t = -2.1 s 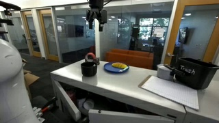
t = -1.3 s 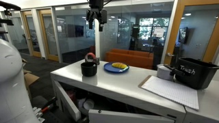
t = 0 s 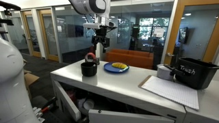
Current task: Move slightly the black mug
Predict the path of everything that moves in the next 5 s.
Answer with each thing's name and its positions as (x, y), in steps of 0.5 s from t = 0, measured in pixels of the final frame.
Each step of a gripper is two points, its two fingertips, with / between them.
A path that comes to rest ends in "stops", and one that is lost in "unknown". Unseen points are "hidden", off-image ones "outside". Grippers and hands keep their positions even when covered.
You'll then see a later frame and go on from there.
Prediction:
black mug: (89, 69) (89, 69) (89, 69) (89, 69) (89, 69) (89, 69) (88, 69) (87, 69) (94, 64) (106, 58) (119, 57)
gripper: (104, 53)/(96, 50) (102, 60)/(93, 58) (98, 65)/(89, 62) (97, 69)/(88, 66) (102, 67)/(92, 65) (98, 71)/(90, 70) (94, 72)/(91, 72) (94, 71)/(93, 71) (101, 65)/(101, 65) (113, 60)/(113, 60) (127, 60)/(126, 60)

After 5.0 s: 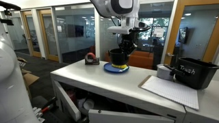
black mug: (119, 57) (122, 55) (116, 55) (114, 55) (117, 57) (118, 60) (120, 63) (120, 68) (117, 72) (115, 75) (115, 76)
gripper: (127, 60)/(126, 60) (131, 59)/(131, 58) (122, 58)/(122, 57) (125, 59)/(124, 59) (125, 60)/(125, 59) (124, 60)/(124, 60) (128, 63)/(127, 63) (128, 68)/(127, 68) (125, 72)/(124, 72) (123, 75)/(122, 75) (124, 75)/(121, 76)

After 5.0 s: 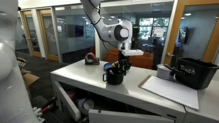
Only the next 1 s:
gripper: (124, 75)/(121, 76) (127, 72)/(118, 73) (124, 54)/(112, 54)

